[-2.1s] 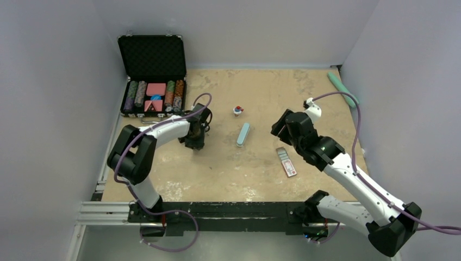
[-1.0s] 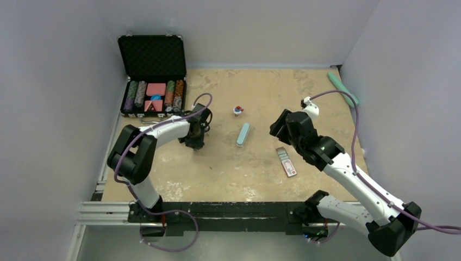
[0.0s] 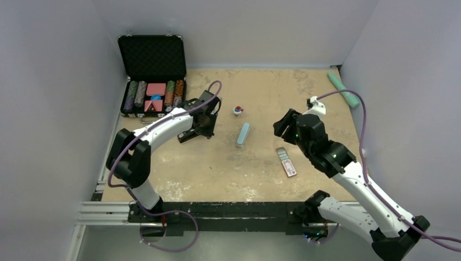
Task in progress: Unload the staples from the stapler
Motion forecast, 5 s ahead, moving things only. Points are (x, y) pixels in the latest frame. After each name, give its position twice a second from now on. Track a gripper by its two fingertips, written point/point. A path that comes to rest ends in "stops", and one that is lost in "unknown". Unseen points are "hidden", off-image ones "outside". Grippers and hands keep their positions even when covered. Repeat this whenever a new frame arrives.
robot's left gripper: (208, 136)/(210, 136) (248, 128)/(250, 129) (272, 134)/(273, 135) (284, 140)/(285, 142) (282, 144)/(283, 146) (282, 150)/(283, 152) (285, 151)/(286, 152) (288, 157)/(289, 159) (283, 154)/(284, 156) (282, 152)/(283, 154) (281, 149)/(282, 151)
robot's right gripper: (275, 124)/(287, 128) (290, 110)/(310, 120) (292, 107)/(313, 116) (291, 107)/(313, 116) (289, 108)/(310, 116) (286, 108)/(307, 116) (284, 108)/(305, 116) (284, 109)/(305, 116) (284, 109)/(305, 117) (283, 110)/(304, 117) (281, 112)/(301, 119)

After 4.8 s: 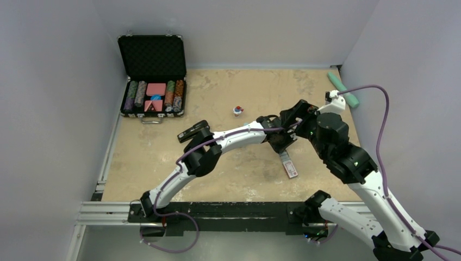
robot's left gripper: (281, 150)/(282, 152) (281, 147)/(282, 148) (282, 144)/(283, 146) (282, 145)/(283, 147) (281, 149)/(282, 151) (279, 153)/(281, 157) (275, 150)/(278, 154) (274, 146)/(276, 149) (251, 135)/(257, 139) (231, 138)/(237, 141) (205, 124)/(210, 124)
robot's right gripper: (282, 111)/(302, 118) (280, 113)/(300, 119) (278, 114)/(298, 120) (277, 115)/(297, 120) (277, 115)/(296, 121) (276, 115)/(296, 121) (276, 111)/(296, 117) (281, 106)/(298, 113) (275, 106)/(292, 112) (275, 117)/(288, 124) (278, 124)/(291, 129)

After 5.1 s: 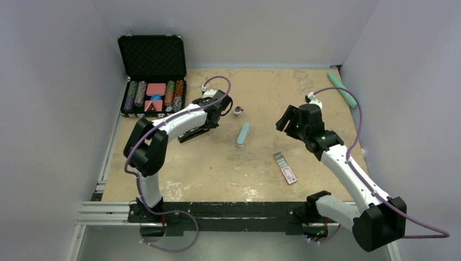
robot's left gripper: (203, 125)/(207, 125) (203, 130)/(206, 129) (206, 132)/(209, 131) (202, 135)/(208, 133) (206, 135)/(209, 134) (207, 135)/(209, 134) (208, 134)/(209, 134) (208, 136)/(211, 135) stops

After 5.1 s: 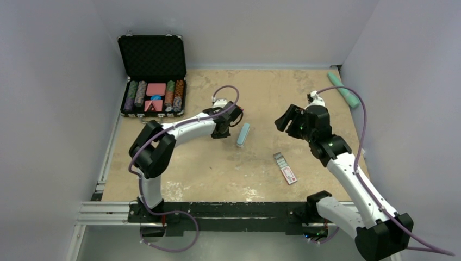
robot's left gripper: (219, 135)/(220, 135) (258, 133)/(260, 133) (283, 150)/(284, 151) (281, 150)/(282, 151) (280, 151)/(281, 152) (279, 154)/(281, 157) (279, 152)/(282, 155) (275, 146)/(278, 149) (274, 150)/(277, 153) stops
robot's right gripper: (276, 121)/(289, 126) (293, 106)/(308, 112) (299, 104)/(314, 110) (297, 108)/(311, 114) (296, 109)/(310, 115) (295, 110)/(310, 116) (295, 110)/(309, 116) (295, 110)/(310, 116) (294, 112)/(310, 118) stops

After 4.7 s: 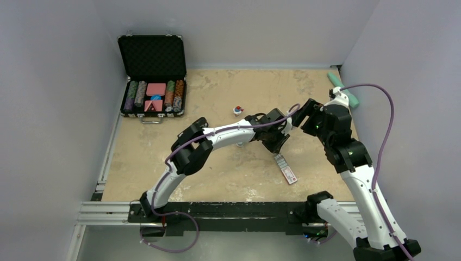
small white and red staple box: (285, 168) (285, 168) (285, 168) (285, 168) (282, 169) (268, 164) (257, 159) stops
robot's left gripper: (276, 149)/(279, 152) (277, 151)/(279, 153) (277, 152)/(279, 155) (276, 155)/(277, 156) (276, 155)/(276, 155) (254, 152)/(254, 152) (241, 150)/(241, 150) stops
robot's right gripper: (293, 114)/(308, 120) (293, 114)/(308, 120) (293, 115)/(308, 121) (293, 115)/(308, 121) (293, 115)/(308, 121) (286, 122)/(299, 128) (271, 147)/(280, 151) (270, 156)/(273, 158) (274, 160)/(274, 161) (273, 159)/(273, 159) (269, 159)/(269, 159)

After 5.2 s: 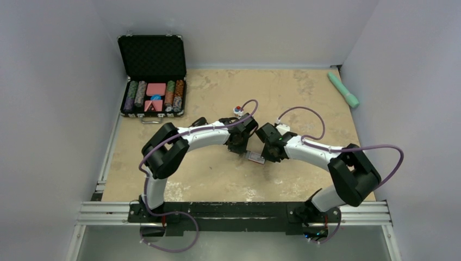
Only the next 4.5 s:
robot's left gripper: (241, 154)/(241, 154) (242, 156)/(242, 156) (239, 158)/(241, 158) (236, 154)/(236, 154) (239, 157)/(239, 157) (243, 159)/(243, 159) (245, 159)/(245, 159) (244, 159)/(244, 159) (239, 158)/(239, 158) (224, 140)/(236, 143)
robot's right gripper: (267, 158)/(267, 158) (265, 157)/(265, 157) (265, 157)/(265, 157) (264, 156)/(264, 156) (264, 156)/(264, 156) (264, 156)/(264, 156) (264, 156)/(264, 156) (264, 156)/(264, 156) (262, 154)/(263, 154) (255, 130)/(270, 133)

